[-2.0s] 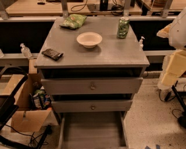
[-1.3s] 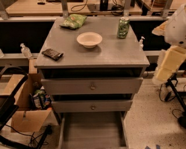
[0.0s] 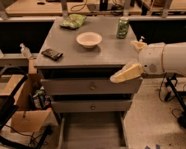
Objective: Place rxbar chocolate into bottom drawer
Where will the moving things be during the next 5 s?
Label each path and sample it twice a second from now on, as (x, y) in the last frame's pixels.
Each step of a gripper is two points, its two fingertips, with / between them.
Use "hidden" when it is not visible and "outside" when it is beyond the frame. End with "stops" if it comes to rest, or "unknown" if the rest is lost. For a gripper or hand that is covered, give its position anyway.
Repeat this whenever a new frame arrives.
white robot gripper with yellow fingers: (112, 79)/(132, 43) (107, 76)/(129, 41) (94, 73)/(120, 43) (80, 68)/(108, 43) (70, 60)/(96, 35) (62, 57)/(87, 30) (59, 57)/(83, 29) (54, 60)/(76, 31) (50, 61)/(69, 34) (48, 61)/(66, 37) (47, 62)/(65, 39)

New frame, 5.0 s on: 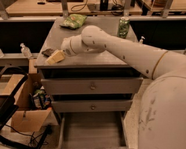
black rxbar chocolate bar: (52, 54) (52, 54) (52, 54) (52, 54) (52, 54) (54, 54) (57, 51) (64, 56) (70, 71) (73, 82) (76, 90)
white robot gripper with yellow fingers: (47, 62)/(65, 39) (46, 65)/(62, 43) (47, 64)/(59, 47) (49, 59)/(56, 49) (50, 57)/(55, 49) (51, 56)/(56, 49) (56, 54)/(60, 47) (62, 61)/(68, 52) (69, 77)/(75, 67) (71, 87)/(77, 78) (74, 95)/(80, 86)

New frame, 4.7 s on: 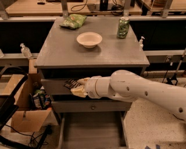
black rxbar chocolate bar: (74, 86) (78, 92) (83, 98) (89, 104) (95, 110) (95, 116) (96, 121) (96, 124) (94, 126) (90, 128) (89, 131)
white robot gripper with yellow fingers: (72, 91)/(78, 81) (75, 97)/(81, 88) (81, 103)/(86, 94) (88, 109)/(92, 100) (95, 115)/(98, 106) (95, 120)/(98, 112) (96, 125)/(98, 117) (96, 128)/(98, 120) (93, 130)/(95, 122) (90, 132)/(92, 125) (89, 135)/(90, 127)

